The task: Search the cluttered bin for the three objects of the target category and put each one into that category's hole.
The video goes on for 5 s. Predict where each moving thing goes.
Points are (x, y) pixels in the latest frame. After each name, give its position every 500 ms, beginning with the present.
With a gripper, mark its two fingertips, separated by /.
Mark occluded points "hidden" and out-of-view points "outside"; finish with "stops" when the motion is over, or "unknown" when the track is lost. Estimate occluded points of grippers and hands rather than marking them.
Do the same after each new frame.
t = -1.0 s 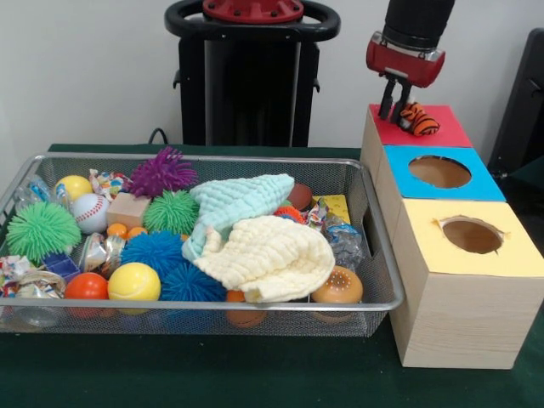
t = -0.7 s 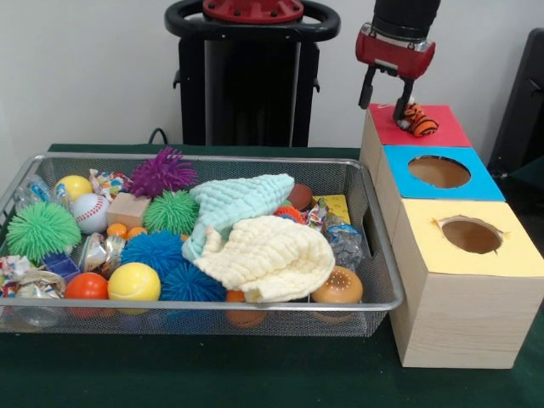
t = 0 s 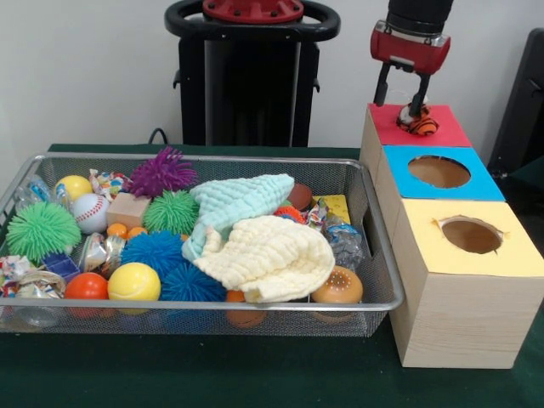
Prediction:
gripper: (402, 109)/(376, 102) (408, 109)/(382, 102) (406, 113)/(380, 106) (398, 119)/(373, 111) (397, 120)/(372, 112) (397, 122)/(372, 113) (396, 122)/(371, 114) stops

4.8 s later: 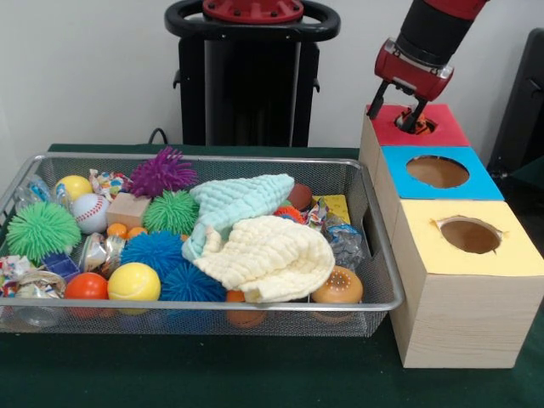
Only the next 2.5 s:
gripper: (394, 126)/(370, 115) (394, 125)/(370, 114) (399, 122)/(375, 112) (411, 119)/(385, 110) (416, 117)/(390, 109) (421, 116)/(394, 108)

